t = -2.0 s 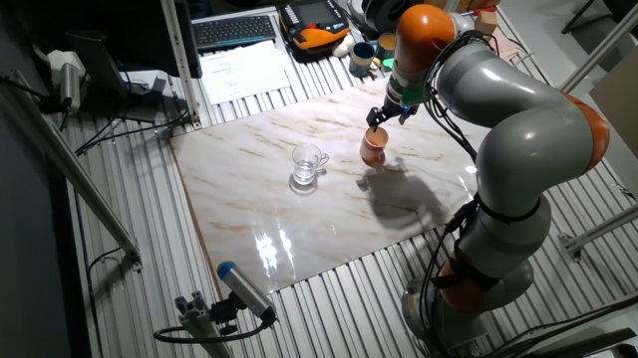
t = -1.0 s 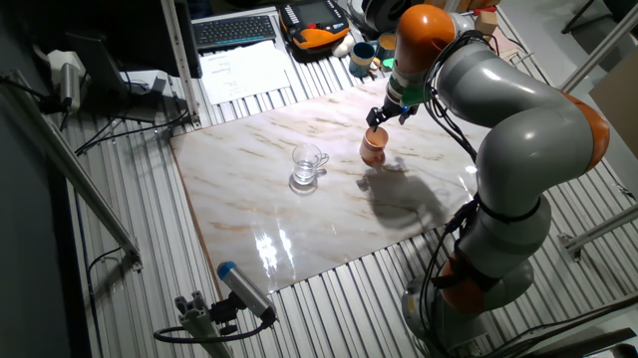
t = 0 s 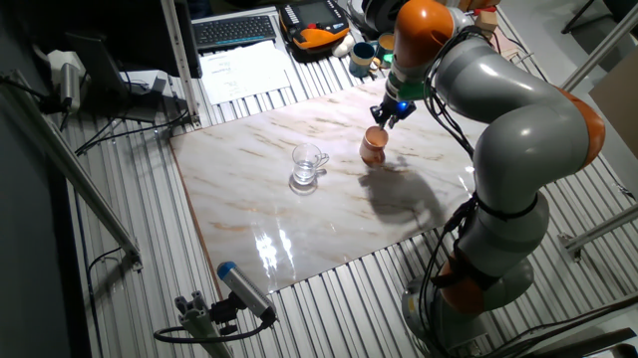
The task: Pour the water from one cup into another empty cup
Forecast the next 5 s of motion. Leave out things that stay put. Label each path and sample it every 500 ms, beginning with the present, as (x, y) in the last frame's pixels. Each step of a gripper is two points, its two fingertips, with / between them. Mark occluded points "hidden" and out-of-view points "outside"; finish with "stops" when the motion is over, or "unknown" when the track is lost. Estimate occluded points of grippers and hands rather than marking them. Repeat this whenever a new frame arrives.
gripper: (378, 128)/(389, 126) (382, 127)/(383, 126) (382, 126)/(382, 126) (380, 127)/(383, 126) (381, 126)/(381, 126) (381, 126)/(381, 126) (379, 125)/(381, 125) (380, 125)/(380, 125) (376, 126)/(381, 126) (374, 126)/(379, 125) (375, 125)/(375, 125)

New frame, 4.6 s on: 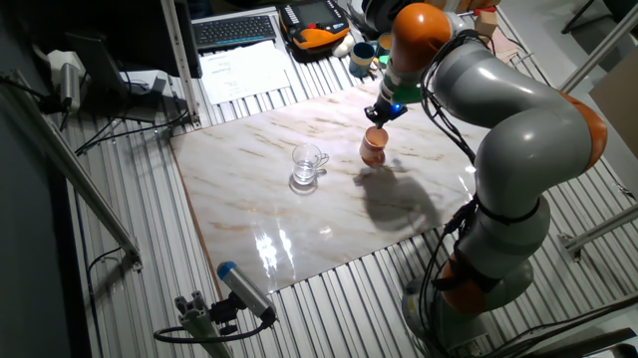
gripper: (375, 126)/(378, 126) (374, 125)/(374, 125) (370, 125)/(370, 125) (364, 128)/(364, 128) (358, 129)/(363, 130) (358, 130)/(360, 131) (357, 133)/(357, 133) (354, 137)/(354, 137) (350, 141)/(350, 141) stops

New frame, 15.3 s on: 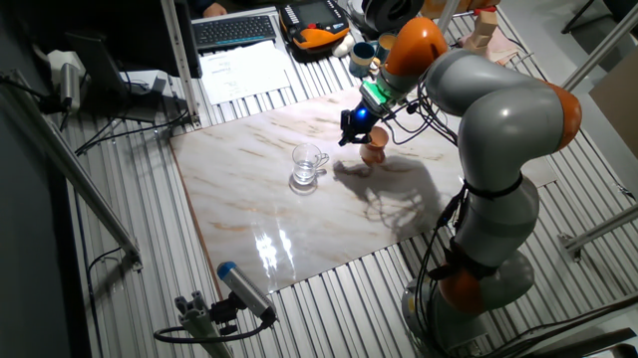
gripper: (340, 144)/(340, 144) (339, 145)/(339, 145) (337, 146)/(337, 146) (335, 147)/(335, 147) (331, 150)/(331, 150) (332, 153)/(332, 153) (332, 153)/(332, 153) (329, 151)/(331, 154) stops

